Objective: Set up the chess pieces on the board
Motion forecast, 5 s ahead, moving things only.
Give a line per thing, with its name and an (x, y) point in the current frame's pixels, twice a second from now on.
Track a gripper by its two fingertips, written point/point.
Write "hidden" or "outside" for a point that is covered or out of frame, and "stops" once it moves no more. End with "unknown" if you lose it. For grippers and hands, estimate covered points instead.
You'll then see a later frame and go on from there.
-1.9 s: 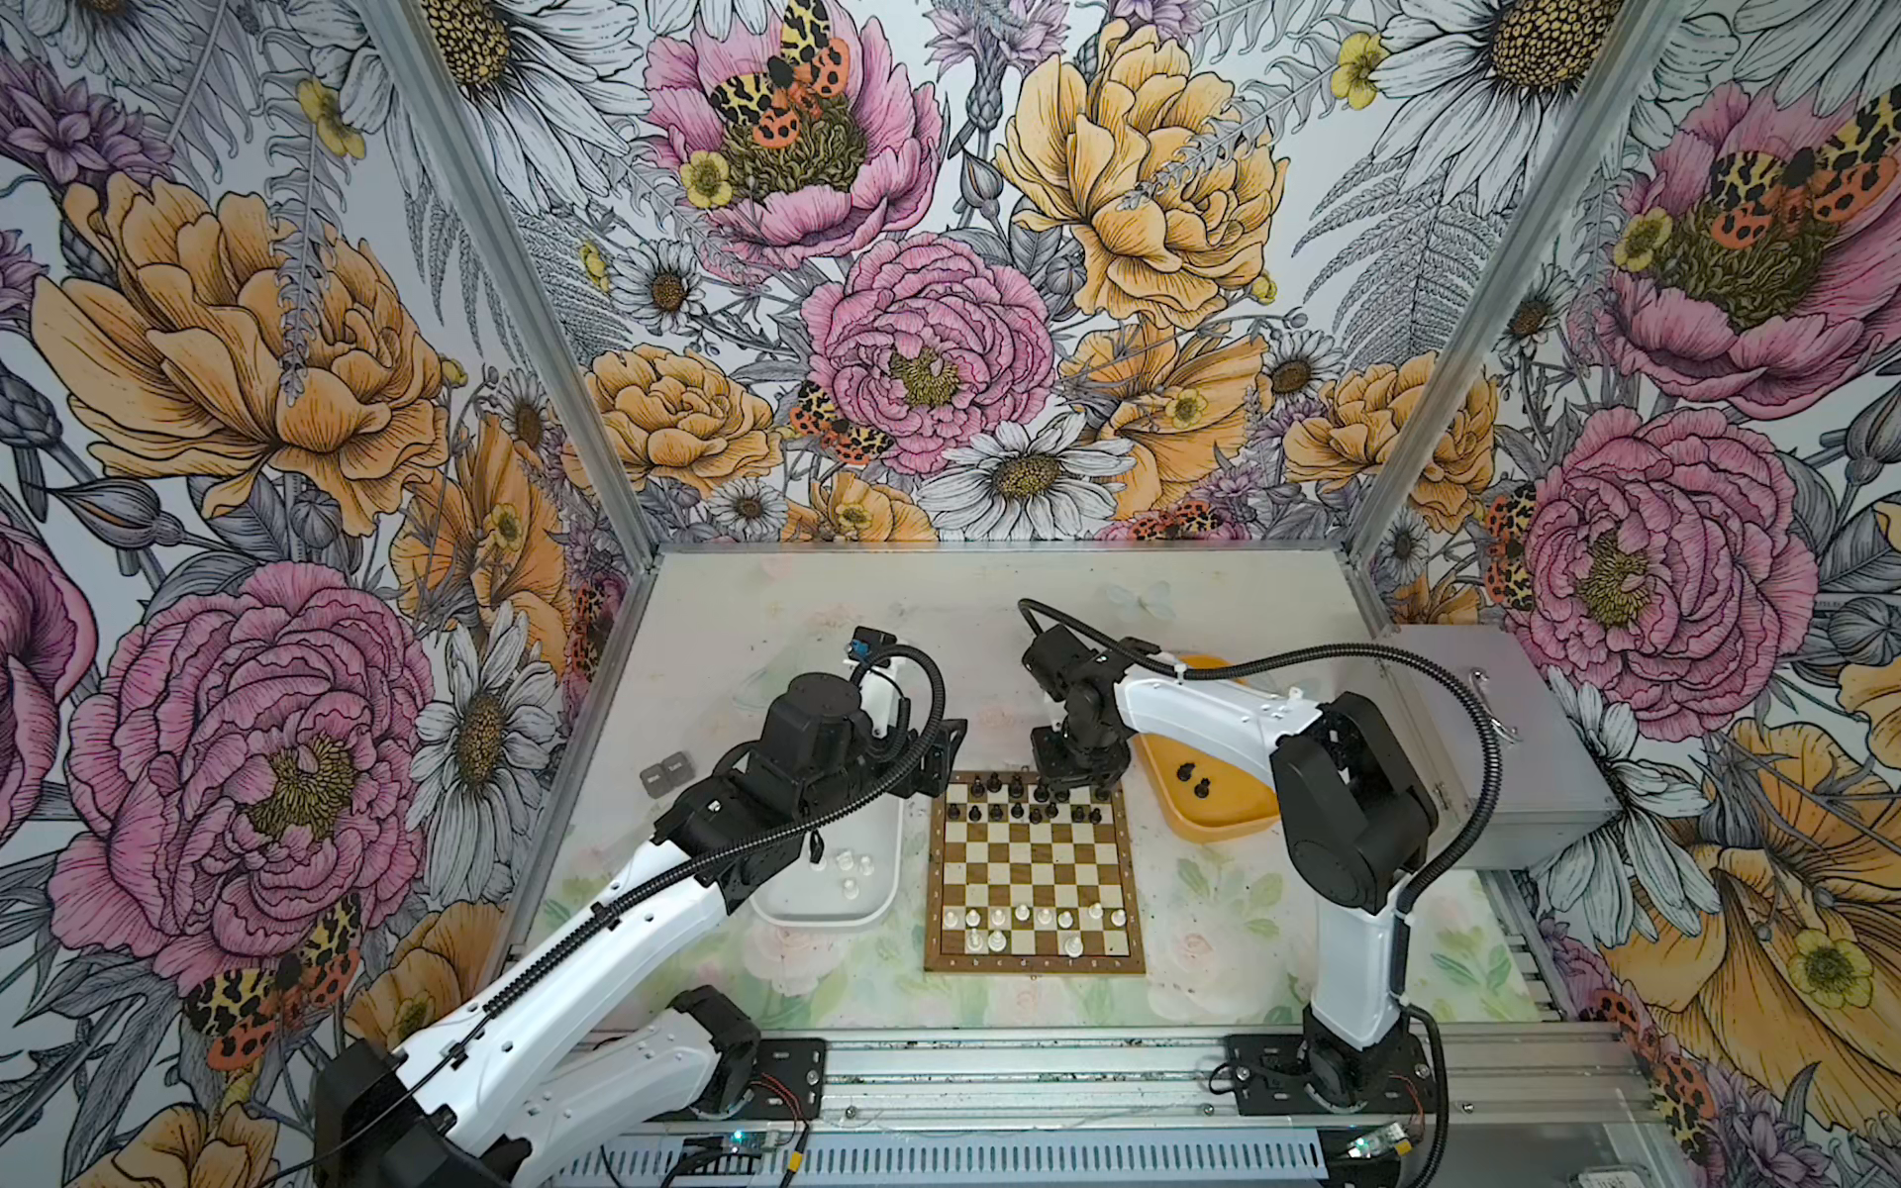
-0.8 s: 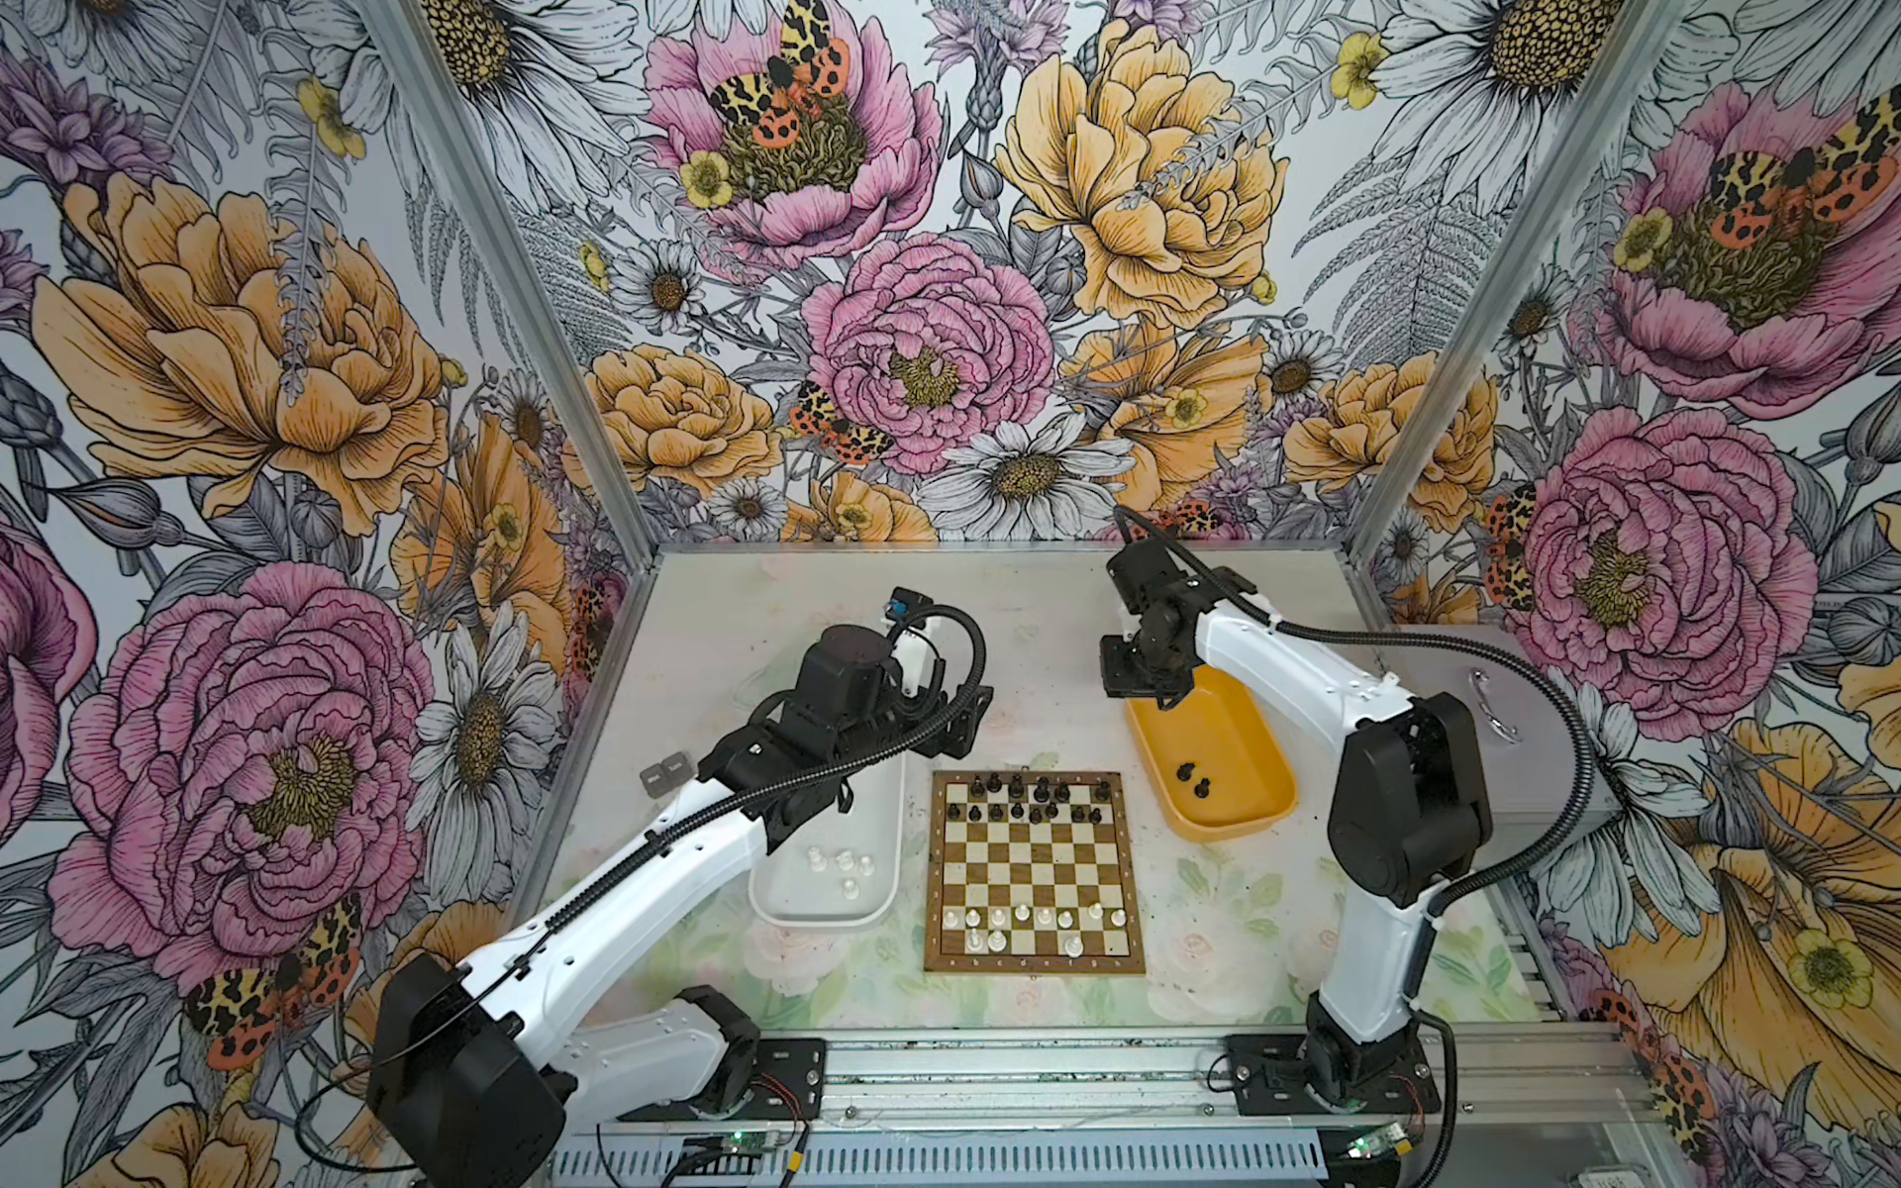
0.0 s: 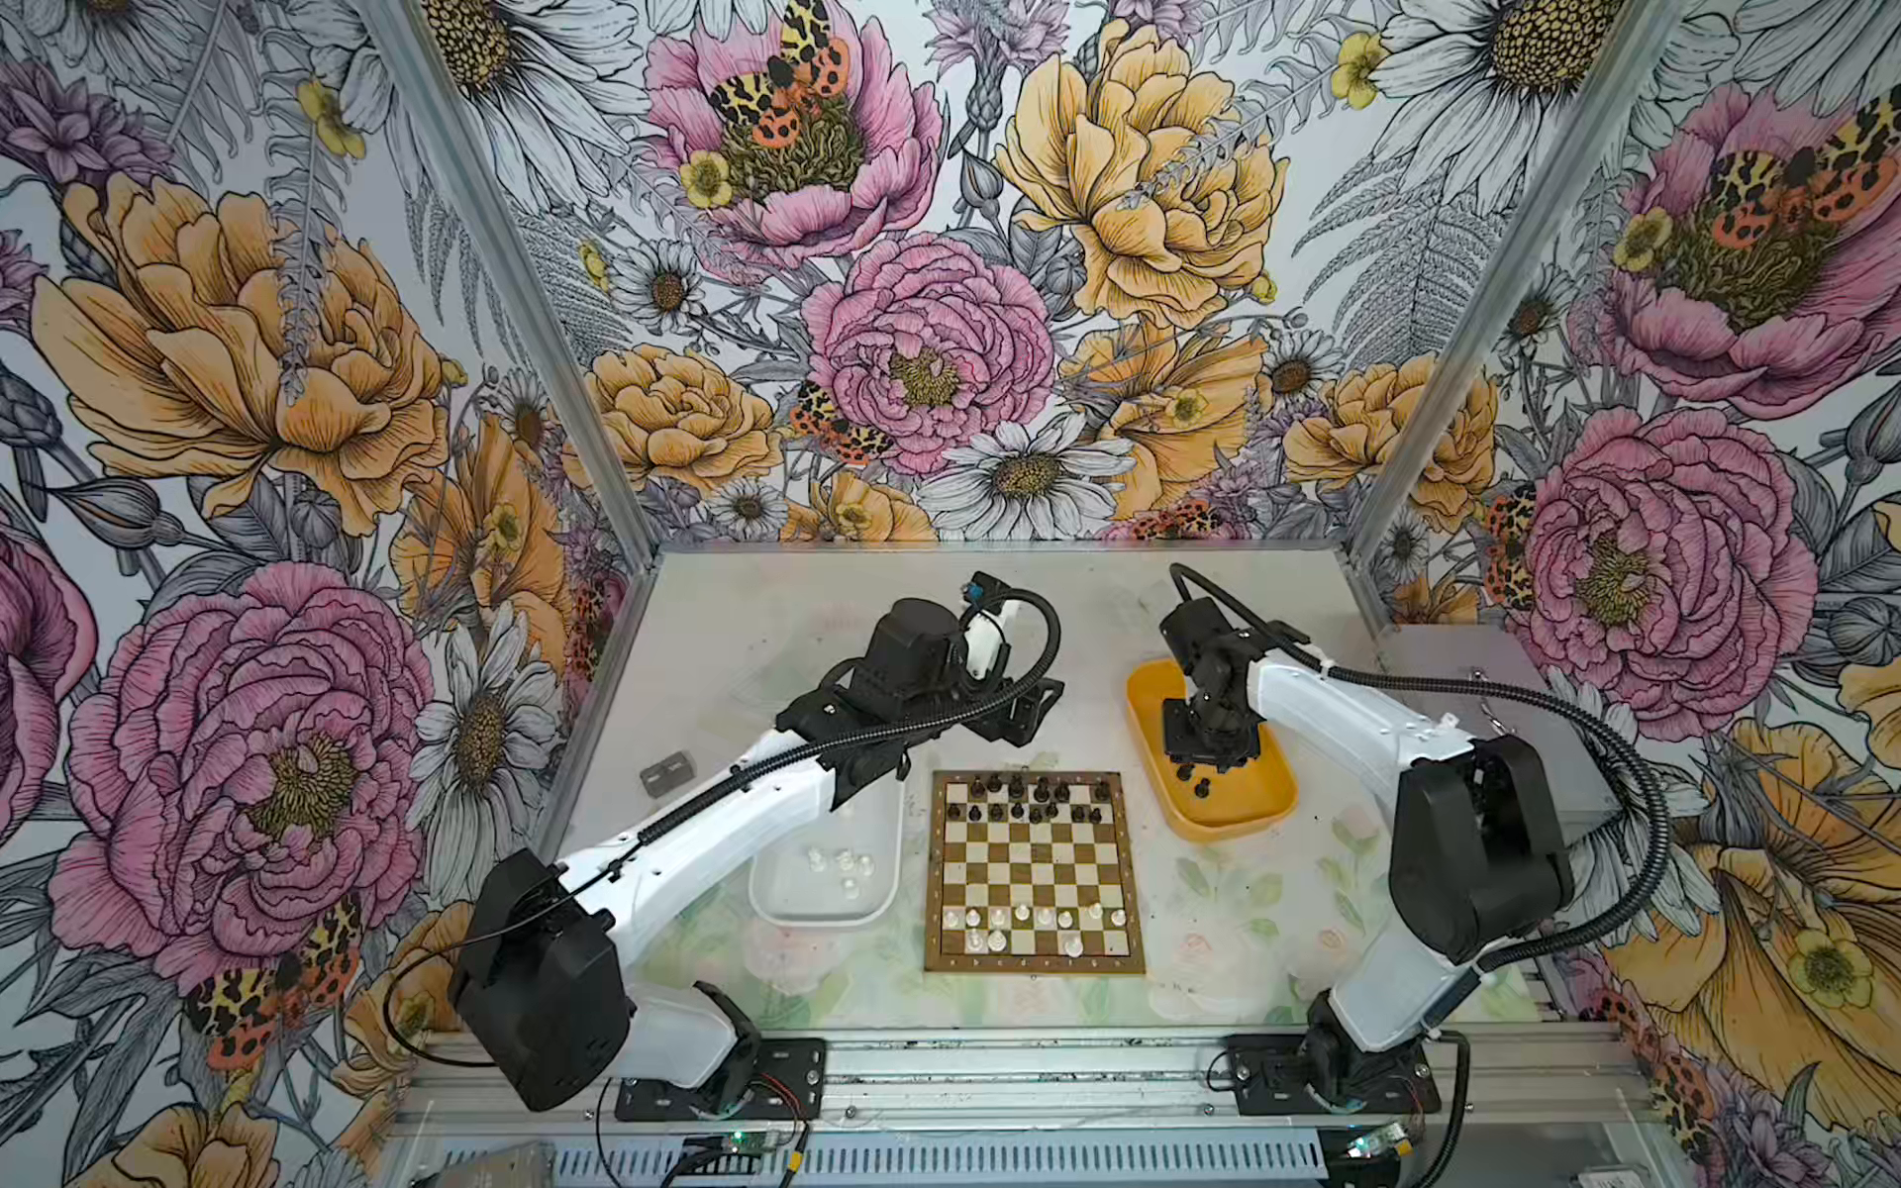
black chess piece: (1185, 772) (1185, 772) (1185, 772) (1185, 770) (1184, 760) (1174, 742) (1137, 736) (1104, 735) (1087, 755) (1084, 772) (1081, 781)
robot's left gripper: (995, 654)/(1061, 689) (995, 654)/(1060, 689) (993, 653)/(1059, 687) (989, 647)/(1055, 680) (984, 641)/(1050, 673) (971, 631)/(1039, 661) (954, 644)/(1023, 674) (937, 648)/(1007, 678) (926, 657)/(997, 685) stops
robot's right gripper: (1179, 757)/(1209, 759) (1180, 765)/(1210, 766) (1181, 767)/(1205, 768) (1178, 762)/(1195, 762) (1181, 756)/(1194, 757) (1172, 729)/(1185, 730) (1142, 705)/(1155, 706) (1098, 723)/(1111, 722) (1081, 748)/(1094, 748) (1078, 764)/(1091, 764) (1077, 775)/(1090, 775)

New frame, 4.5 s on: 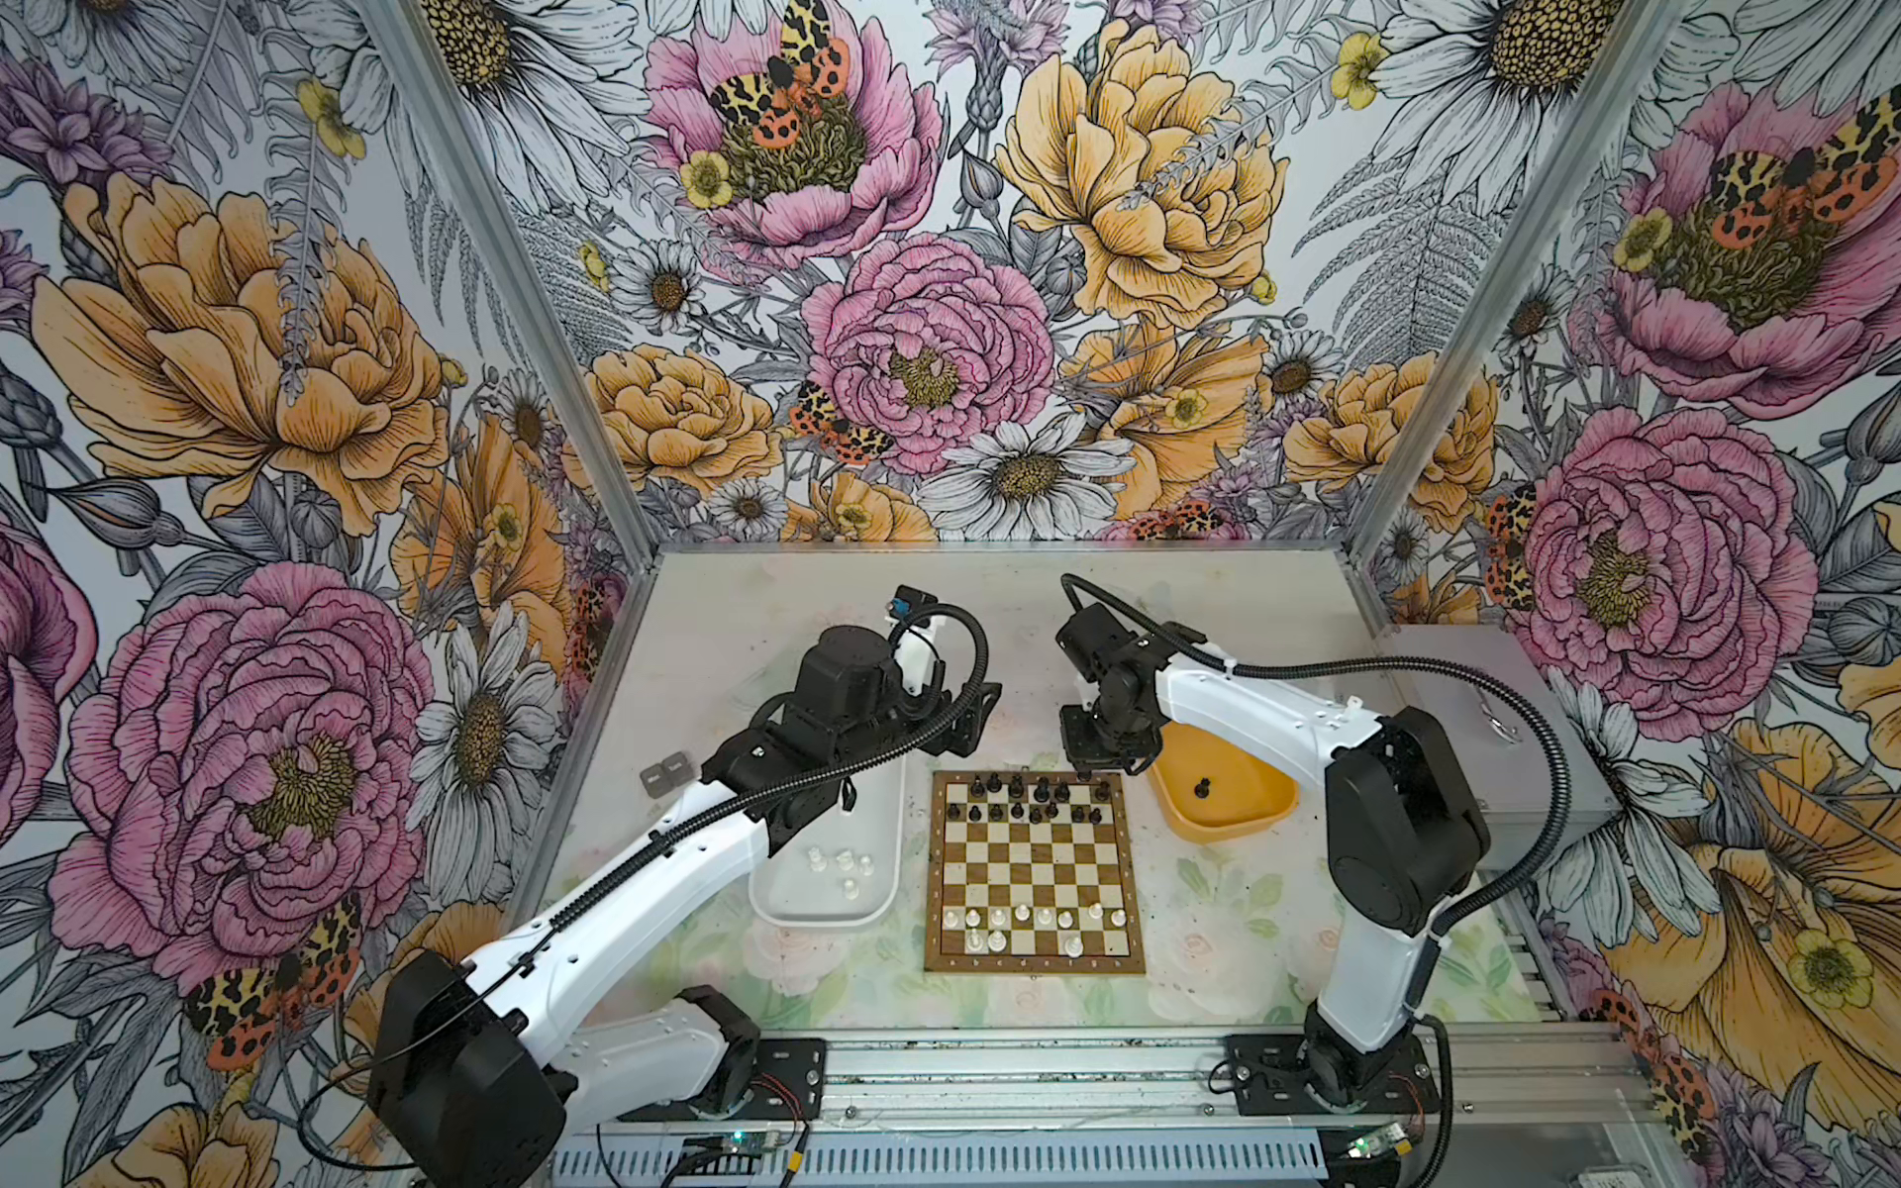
robot's left gripper: (927, 661)/(998, 690) (928, 661)/(999, 689) (930, 659)/(1001, 687) (931, 660)/(1002, 688) (931, 660)/(1002, 688) (932, 661)/(1002, 689) (935, 655)/(1005, 682) (937, 653)/(1008, 680) (977, 628)/(1045, 658) (1048, 643)/(1112, 684) (1057, 648)/(1120, 691)
robot's right gripper: (1078, 764)/(1091, 764) (1077, 775)/(1090, 775) (1075, 782)/(1088, 782) (1076, 786)/(1088, 785) (1075, 785)/(1088, 784) (1074, 780)/(1088, 779) (1070, 779)/(1093, 777) (1072, 733)/(1095, 733) (1154, 708)/(1178, 709) (1216, 780)/(1240, 783) (1205, 783)/(1233, 788)

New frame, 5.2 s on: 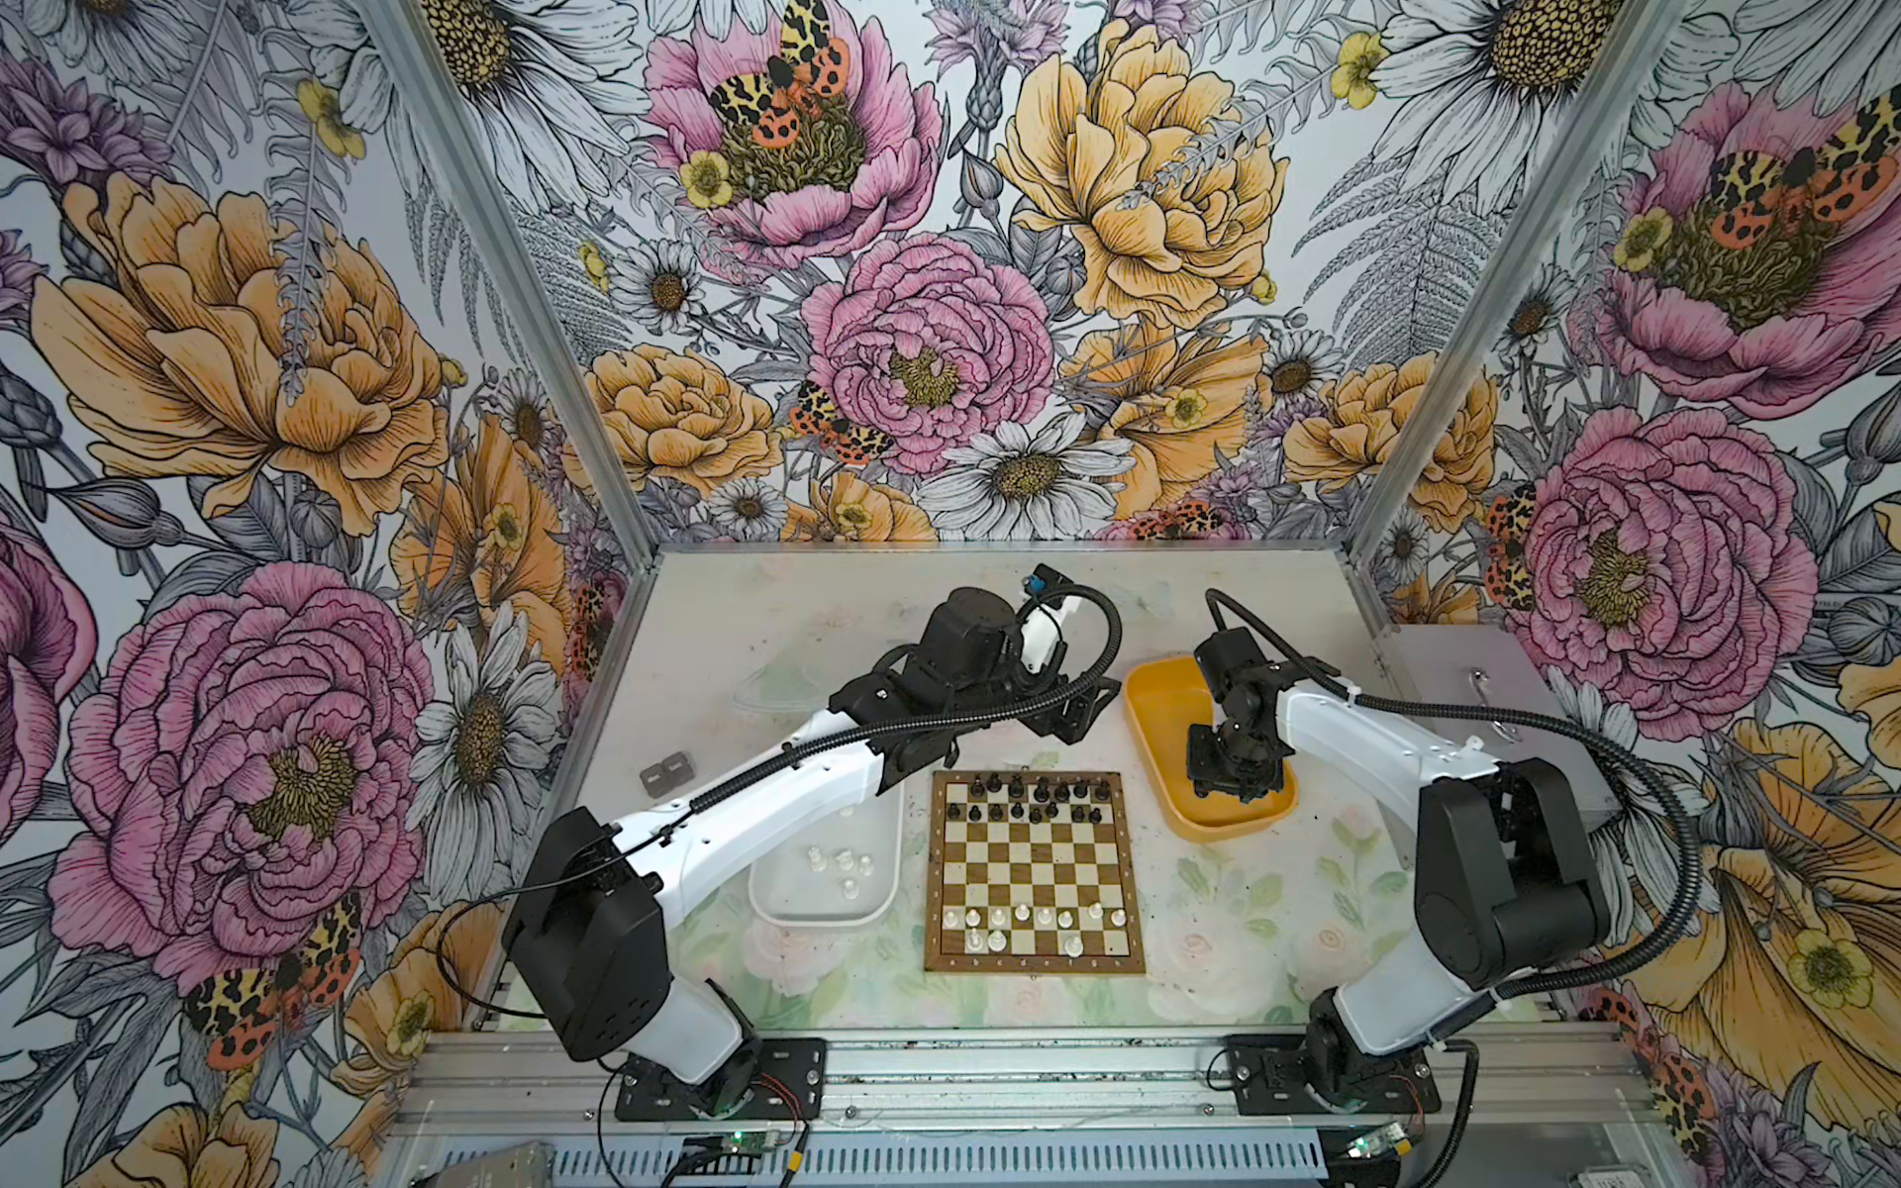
black chess pawn: (1203, 787) (1203, 787) (1203, 787) (1203, 787) (1203, 787) (1198, 781) (1179, 748) (1142, 689) (1069, 689) (1007, 714) (980, 740)
robot's left gripper: (1054, 646)/(1118, 688) (1047, 647)/(1112, 688) (1038, 645)/(1103, 685) (1032, 641)/(1098, 680) (1027, 642)/(1094, 681) (1023, 639)/(1089, 677) (1004, 640)/(1071, 676) (943, 633)/(1015, 661) (871, 648)/(949, 669) (800, 685)/(885, 698) (764, 716)/(851, 720)
robot's right gripper: (1200, 784)/(1227, 788) (1198, 778)/(1219, 781) (1199, 782)/(1215, 784) (1199, 780)/(1212, 782) (1199, 778)/(1209, 780) (1198, 772)/(1205, 773) (1191, 737)/(1198, 738) (1155, 666)/(1162, 667) (1070, 679)/(1077, 678) (1004, 699)/(1011, 698) (970, 745)/(977, 742)

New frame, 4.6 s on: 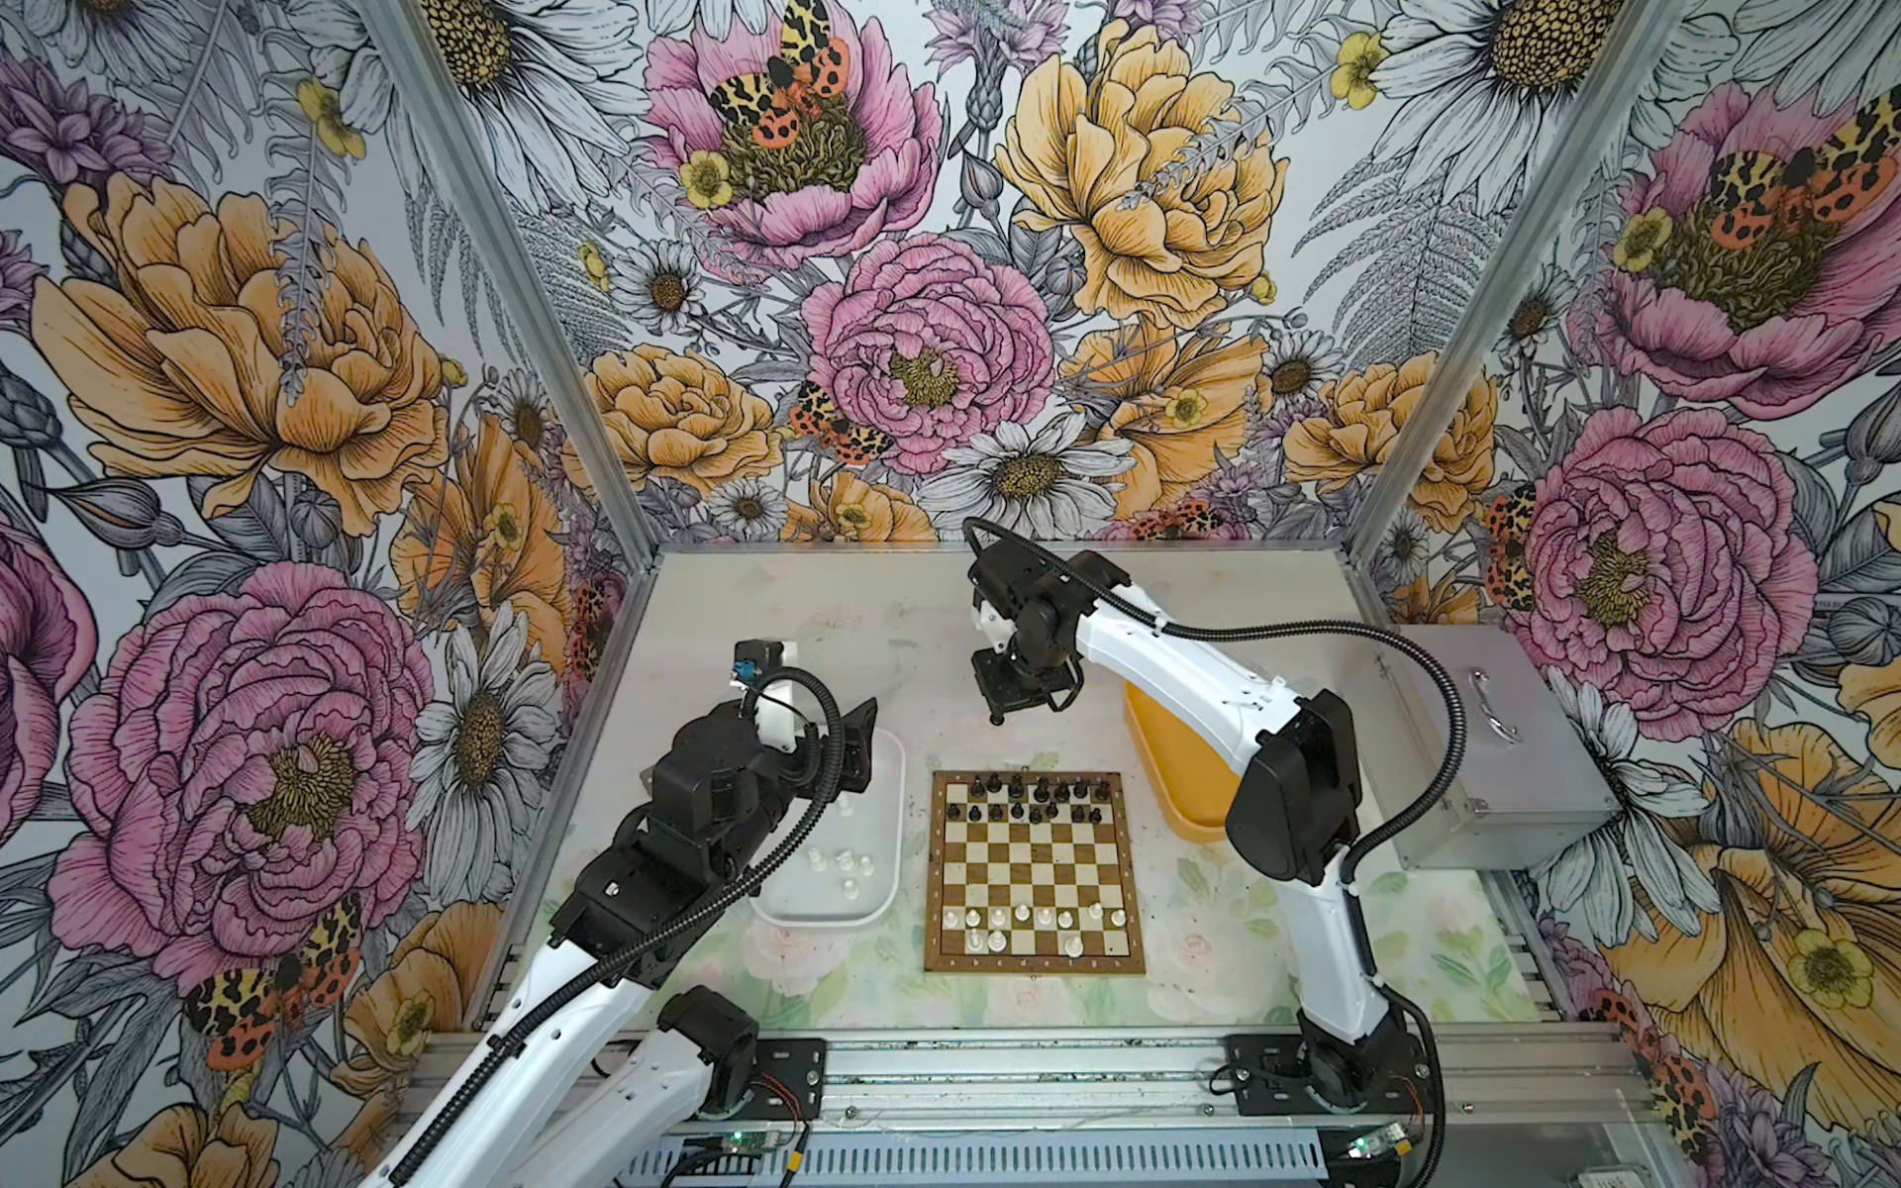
black chess pawn: (995, 719) (976, 745) (958, 771) (952, 790) (954, 804) stops
robot's left gripper: (788, 693)/(873, 704) (762, 719)/(849, 722) stops
robot's right gripper: (996, 707)/(1002, 705) (970, 749)/(976, 746) (954, 757)/(960, 754) (947, 772)/(954, 768) stops

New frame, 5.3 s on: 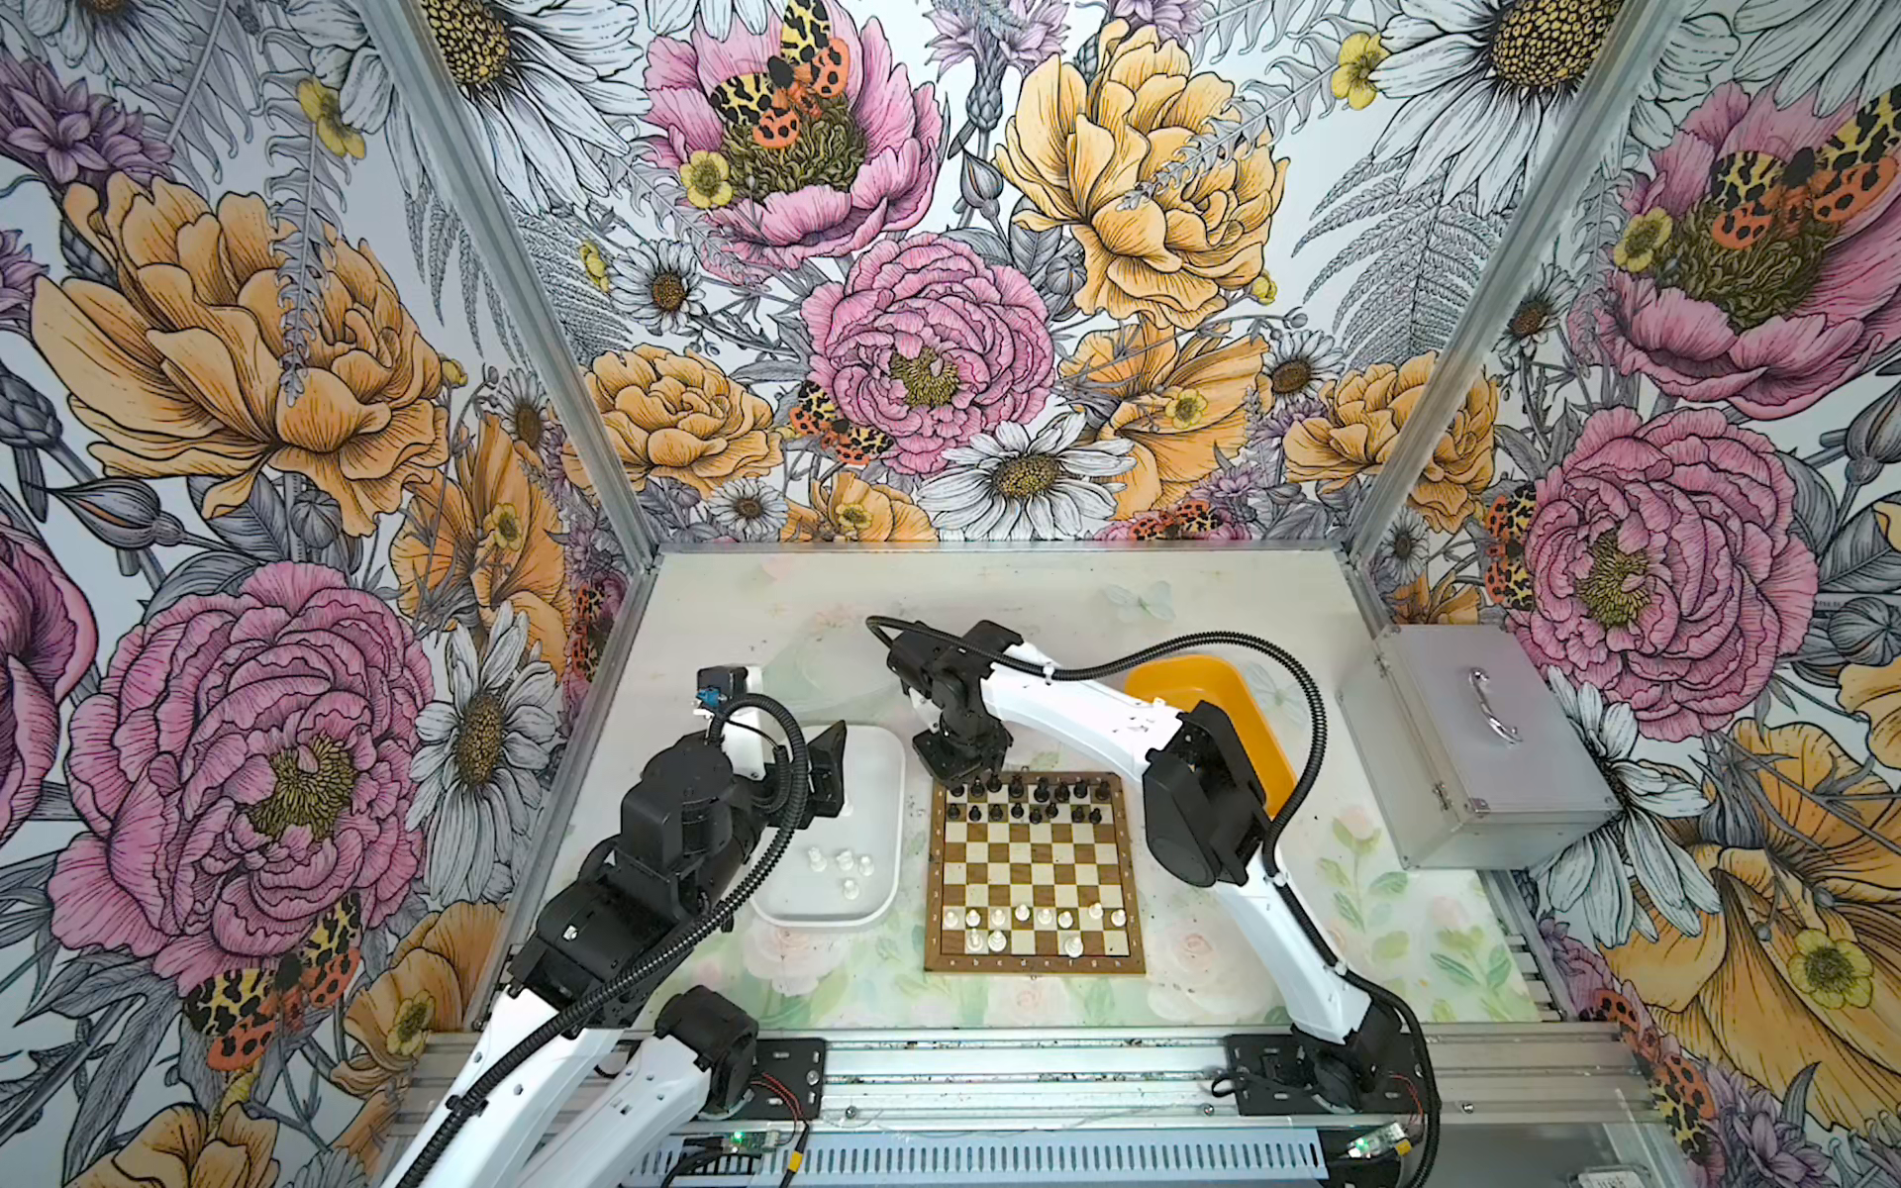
robot's left gripper: (755, 722)/(843, 727) (767, 713)/(854, 719) (800, 713)/(884, 712) (797, 783)/(863, 765) (809, 810)/(860, 790) (805, 809)/(849, 792) (815, 803)/(855, 790) (823, 799)/(854, 790) stops
robot's right gripper: (949, 780)/(966, 771) (929, 726)/(962, 708) (1061, 611)/(1122, 594) (1082, 672)/(1148, 656) (1097, 708)/(1175, 693) (1074, 694)/(1151, 680) (1061, 692)/(1137, 679) stops

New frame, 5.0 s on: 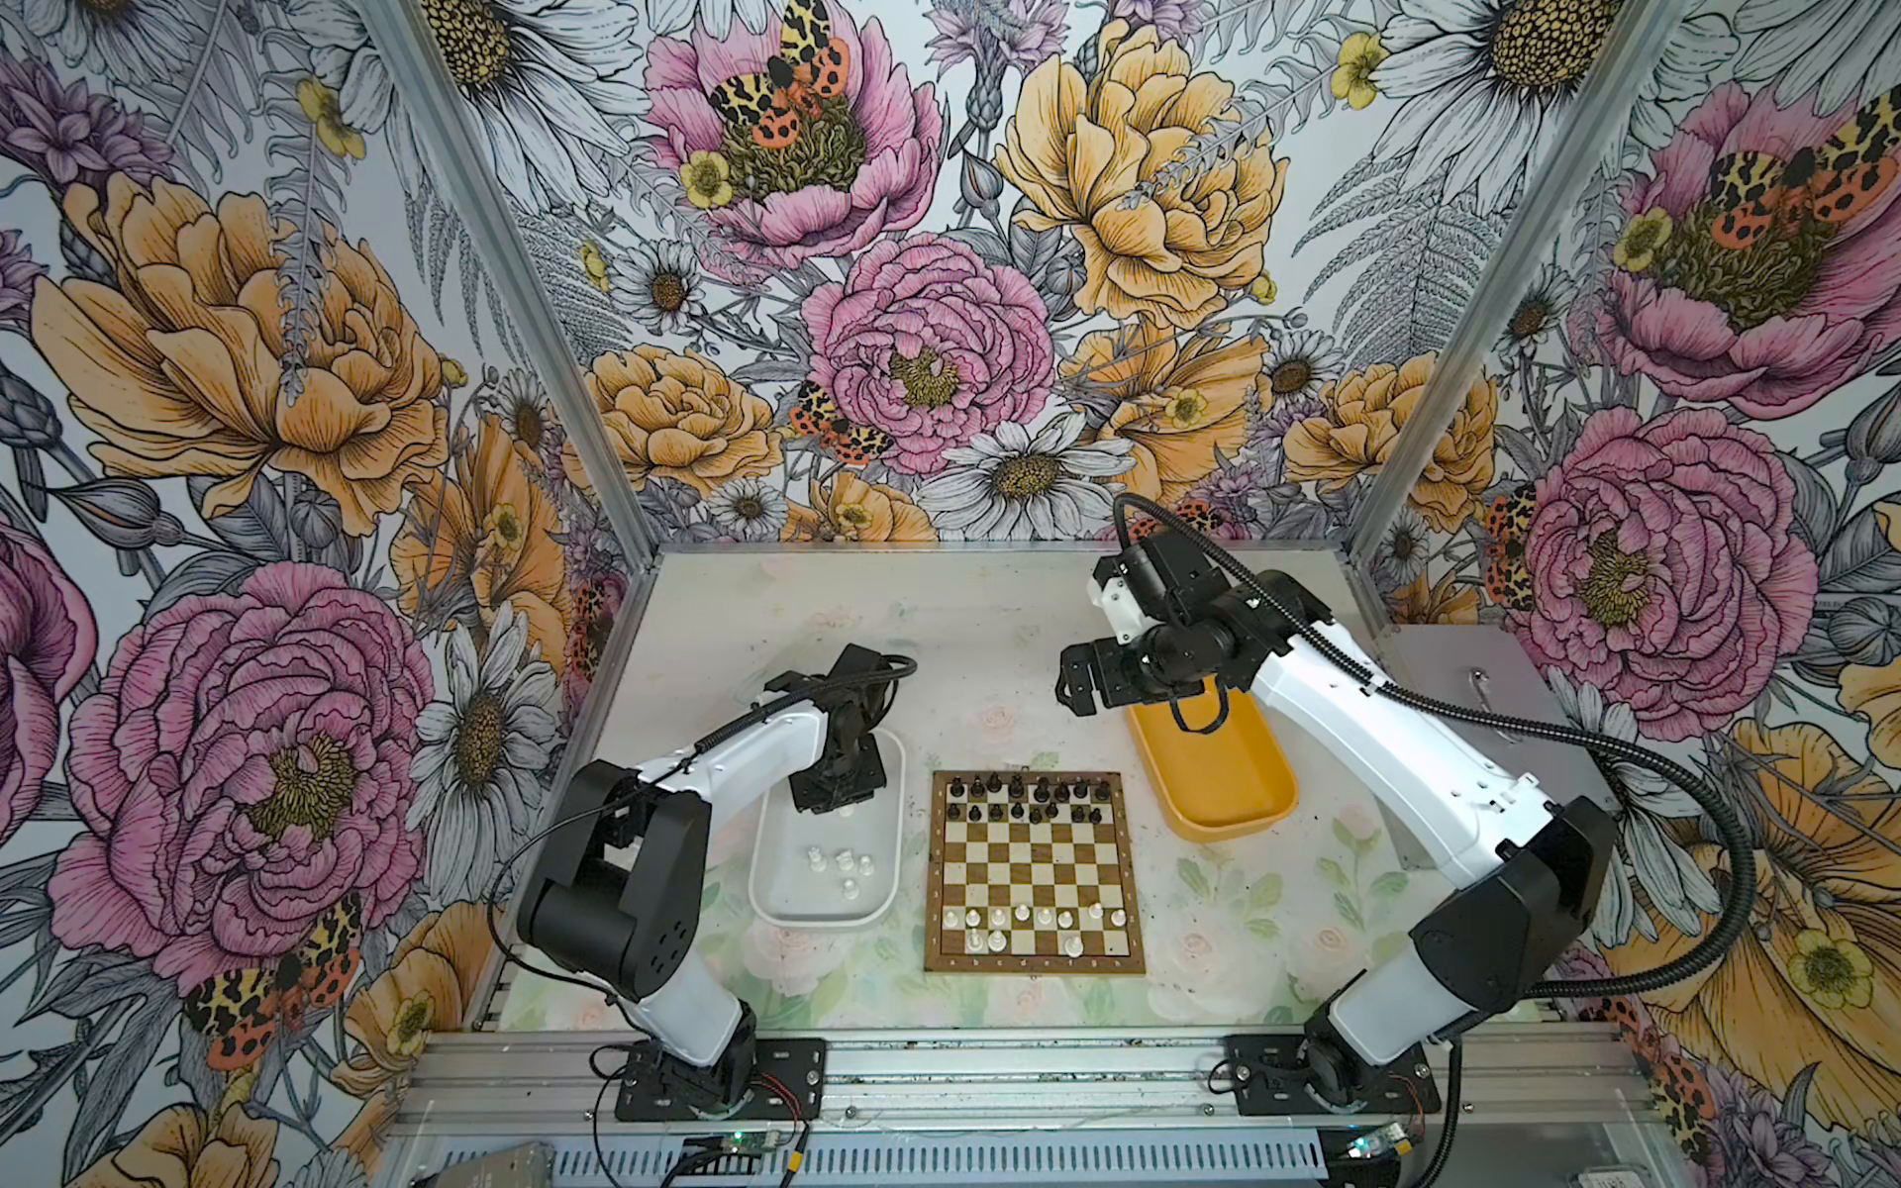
robot's left gripper: (835, 801)/(853, 796) (837, 802)/(850, 798) (837, 801)/(847, 798) (867, 788)/(876, 786) (909, 809)/(918, 807) (965, 825)/(975, 825) (998, 896)/(1008, 898) (1026, 950)/(1036, 953) (1035, 955)/(1044, 958) (1032, 937)/(1041, 940) (1038, 931)/(1047, 935)
robot's right gripper: (1059, 694)/(1134, 681) (1059, 694)/(1134, 681) (1060, 694)/(1135, 681) (1066, 699)/(1141, 685) (1113, 730)/(1193, 712) (1160, 739)/(1246, 729) (1195, 766)/(1286, 771) (1188, 868)/(1273, 867) (1211, 875)/(1297, 877) (1225, 877)/(1313, 879) (1229, 871)/(1318, 874)

